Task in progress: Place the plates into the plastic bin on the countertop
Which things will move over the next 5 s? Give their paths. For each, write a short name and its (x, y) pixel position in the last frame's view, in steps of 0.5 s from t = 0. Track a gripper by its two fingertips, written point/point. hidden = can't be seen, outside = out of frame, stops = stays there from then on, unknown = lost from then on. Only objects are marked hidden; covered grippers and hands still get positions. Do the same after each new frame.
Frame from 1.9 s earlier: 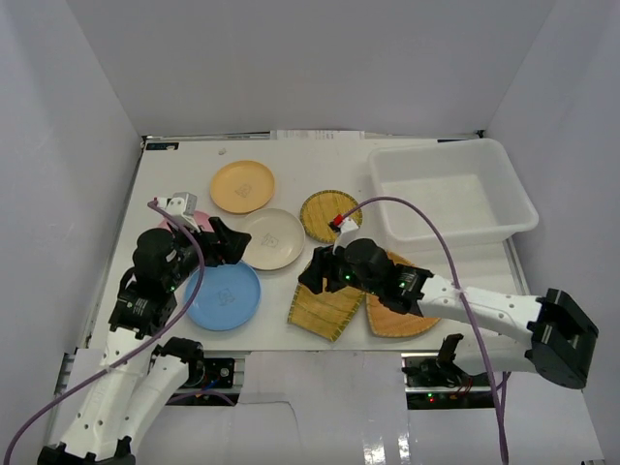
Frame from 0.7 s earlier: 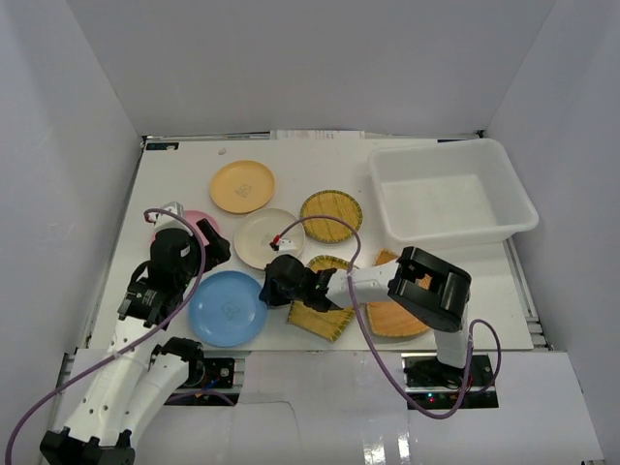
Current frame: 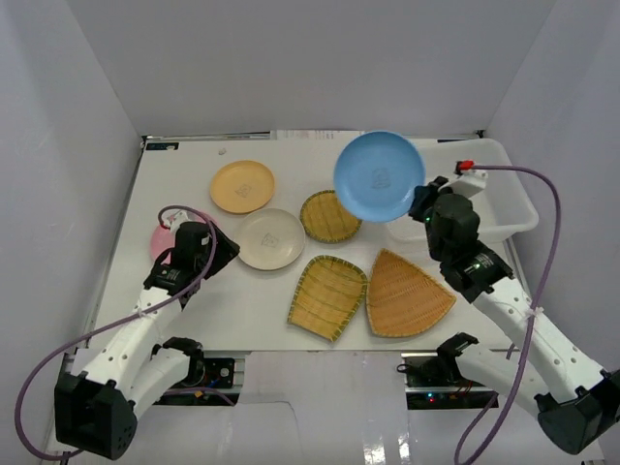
blue plate: (379, 176) (442, 189) (423, 212) (423, 213) (423, 213) (423, 213) hidden hidden hidden hidden hidden
cream plate: (269, 238) (269, 238) (268, 235) (264, 227) (345, 188) (429, 184) (435, 200) (419, 211) stops
robot's left gripper: (220, 259)/(237, 246) (234, 266)/(248, 253) (241, 258)/(246, 254) (234, 243)/(234, 243) (325, 178)/(325, 178) (399, 174)/(399, 174) (400, 191)/(419, 189) (337, 168)/(360, 163) (200, 184)/(215, 170) (213, 200)/(226, 191) (220, 198)/(220, 198)
robot's right gripper: (417, 188)/(417, 188) (474, 204)/(474, 204) (442, 199)/(467, 215) (426, 182)/(451, 194) (427, 148)/(427, 148) (444, 160)/(445, 160) (443, 181)/(445, 180) (429, 190)/(431, 190) (337, 234)/(341, 232) (288, 267)/(295, 262) (248, 264)/(267, 256)

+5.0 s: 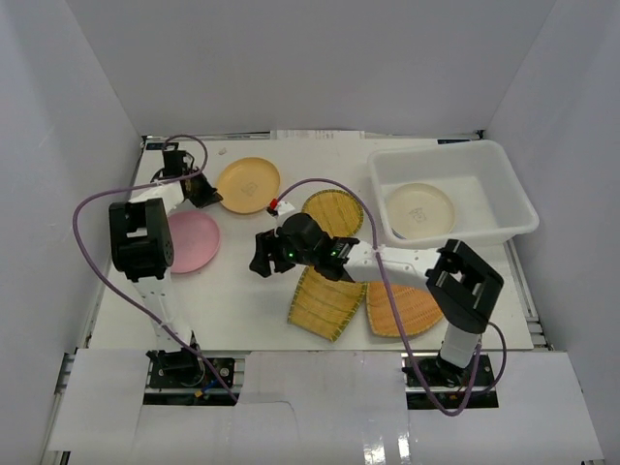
yellow-orange plate: (248, 185) (211, 126) (230, 143) (253, 127) (336, 161) (386, 164) (424, 188) (424, 208) stops
pink plate: (185, 241) (185, 241) (185, 241) (223, 233) (407, 187) (425, 208) (421, 214) stops
robot's left gripper: (220, 197)/(220, 197) (183, 148)/(183, 148) (197, 172)/(197, 172) (217, 144)/(217, 144) (300, 166)/(300, 166) (348, 169)/(348, 169) (390, 178)/(390, 178) (371, 172)/(400, 171) (285, 209)/(304, 201) (295, 219)/(310, 210) (306, 217)/(312, 212)
robot's right gripper: (251, 265)/(269, 257) (227, 246)/(246, 245) (215, 238)/(225, 238) (260, 220)/(261, 220) (472, 182)/(473, 182) (464, 201)/(486, 221) (476, 146)/(490, 157) (416, 167)/(433, 173) (344, 256)/(360, 251) (338, 315)/(357, 314) (335, 315)/(353, 320)

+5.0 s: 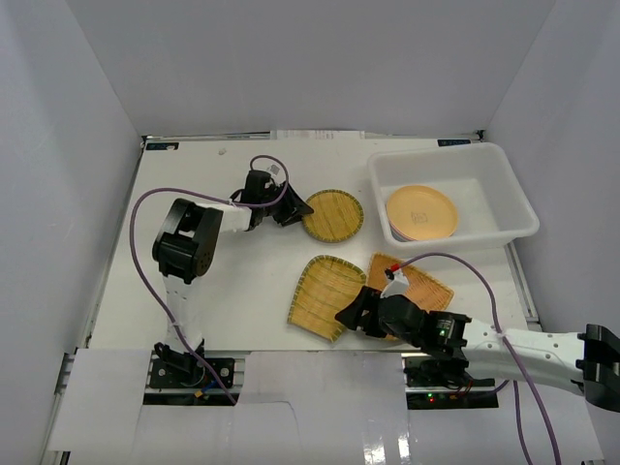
round woven bamboo plate: (331, 216) (307, 208) (288, 187) (280, 166) (278, 151) (322, 162) (372, 177) (419, 198) (439, 211) stops
oblong green-rimmed woven plate: (327, 297) (327, 297) (313, 293) (315, 258) (337, 204) (446, 173) (426, 209) stops
robot's left gripper: (305, 217)/(313, 211) (296, 214)/(296, 214) (265, 194)/(265, 194) (247, 168)/(247, 168) (247, 161)/(247, 161) (290, 164)/(290, 164) (344, 173)/(344, 173) (404, 182)/(404, 182) (394, 181)/(419, 178) (328, 257)/(349, 257) (347, 289)/(367, 290)
robot's right gripper: (336, 315)/(354, 320) (334, 317)/(352, 323) (329, 312)/(336, 314) (318, 285)/(318, 285) (360, 217)/(360, 217) (459, 190)/(460, 190) (440, 192)/(454, 213) (469, 150)/(486, 168) (453, 165)/(471, 179) (412, 197)/(429, 202) (383, 211)/(401, 213)

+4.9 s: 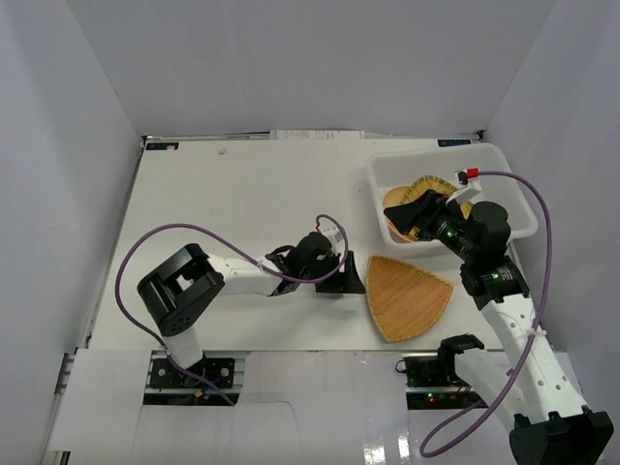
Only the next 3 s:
fan-shaped orange wicker plate: (406, 297) (406, 297) (372, 301) (393, 240) (428, 198) stops
robot's left gripper: (344, 290)/(364, 290) (365, 286)/(375, 286) (342, 285)/(342, 285) (355, 225)/(355, 225) (397, 188)/(397, 188) (384, 176)/(410, 174) (289, 165)/(319, 174)
robot's right gripper: (386, 209)/(404, 211) (380, 213)/(398, 215) (385, 208)/(404, 210) (430, 174)/(438, 174) (454, 170)/(460, 171) (441, 174)/(454, 176) (412, 197)/(439, 195)

